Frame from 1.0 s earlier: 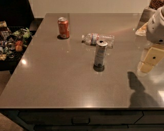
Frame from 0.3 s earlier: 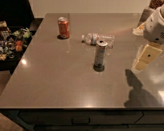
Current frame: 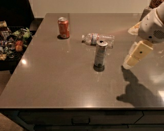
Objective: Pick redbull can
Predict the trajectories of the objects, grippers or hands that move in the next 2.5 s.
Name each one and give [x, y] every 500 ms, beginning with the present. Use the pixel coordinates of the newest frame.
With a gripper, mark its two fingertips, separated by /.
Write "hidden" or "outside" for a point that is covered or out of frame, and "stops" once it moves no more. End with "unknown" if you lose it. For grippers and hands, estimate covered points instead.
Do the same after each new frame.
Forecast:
silver Red Bull can: [101, 53] [101, 53] [101, 53] [101, 53] [100, 53] [100, 46]
robot gripper: [126, 67]/[129, 31] [114, 62]/[121, 31] [105, 60]/[114, 32] [100, 59]/[108, 35] [96, 53]/[101, 41] [97, 44]/[102, 33]

